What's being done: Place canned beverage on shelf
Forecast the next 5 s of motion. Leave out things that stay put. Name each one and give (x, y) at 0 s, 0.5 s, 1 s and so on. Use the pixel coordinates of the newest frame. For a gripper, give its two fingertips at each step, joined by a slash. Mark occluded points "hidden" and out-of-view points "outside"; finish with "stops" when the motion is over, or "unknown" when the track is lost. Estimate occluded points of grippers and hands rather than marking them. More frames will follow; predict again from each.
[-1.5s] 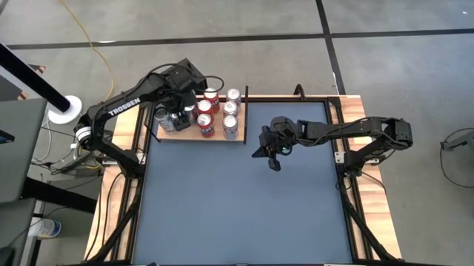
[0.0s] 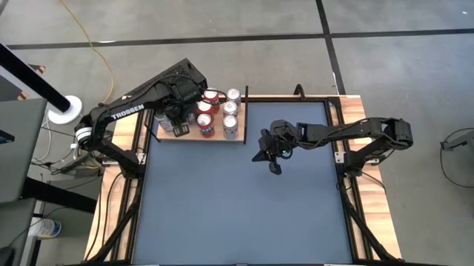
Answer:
robot's left gripper: (180, 115)/(181, 120) (180, 118)/(180, 118) (183, 110)/(183, 110) (179, 111)/(179, 111) (178, 111)/(178, 111) (177, 110)/(177, 110) (177, 110)/(177, 110) (176, 109)/(176, 109) (177, 113)/(177, 113) (182, 117)/(182, 117) (182, 117)/(182, 117)

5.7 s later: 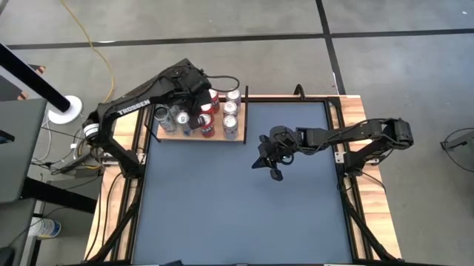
robot's left gripper: (199, 109)/(199, 109) (198, 107)/(198, 107) (193, 105)/(193, 105) (200, 105)/(200, 105) (224, 106)/(224, 106) (202, 146)/(202, 146) (188, 147)/(188, 147) (190, 152)/(190, 152) (188, 146)/(188, 146) stops
robot's right gripper: (252, 167)/(252, 167) (253, 167)/(253, 167) (253, 167)/(253, 167) (253, 167)/(253, 167) (254, 160)/(254, 160) (278, 143)/(278, 143) (284, 146)/(284, 146) (286, 152)/(286, 152) stops

